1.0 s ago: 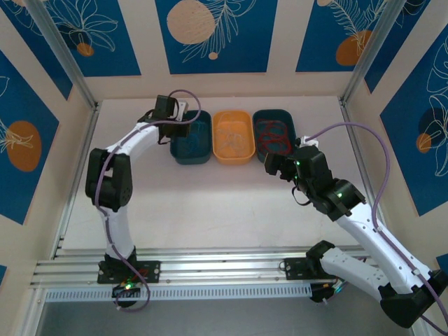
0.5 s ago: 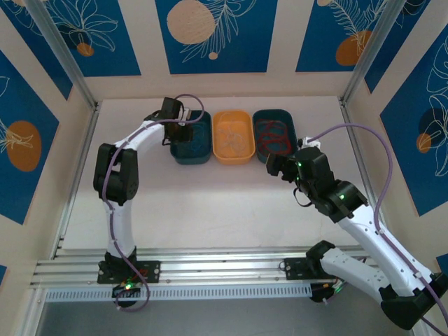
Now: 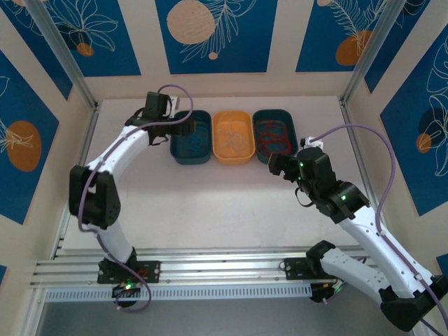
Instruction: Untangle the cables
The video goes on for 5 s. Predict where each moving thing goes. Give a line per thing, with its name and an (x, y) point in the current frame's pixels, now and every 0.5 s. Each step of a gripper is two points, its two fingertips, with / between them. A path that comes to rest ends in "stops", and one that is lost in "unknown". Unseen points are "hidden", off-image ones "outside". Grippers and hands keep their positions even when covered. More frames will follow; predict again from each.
robot's left gripper: (168, 125)/(190, 126) (134, 148)/(161, 146) (111, 176)/(139, 169) (115, 176)/(141, 171) (121, 165)/(147, 162) (122, 158)/(147, 156) (127, 166)/(151, 165) (138, 156)/(161, 159) stops
robot's right gripper: (278, 156)/(305, 161) (284, 157)/(312, 163) (299, 163)/(326, 171) (308, 163)/(333, 173) (303, 162)/(328, 168) (301, 157)/(327, 162) (298, 159)/(323, 163) (292, 158)/(316, 160) (282, 161)/(304, 159) (284, 156)/(307, 156) (284, 156)/(307, 156)

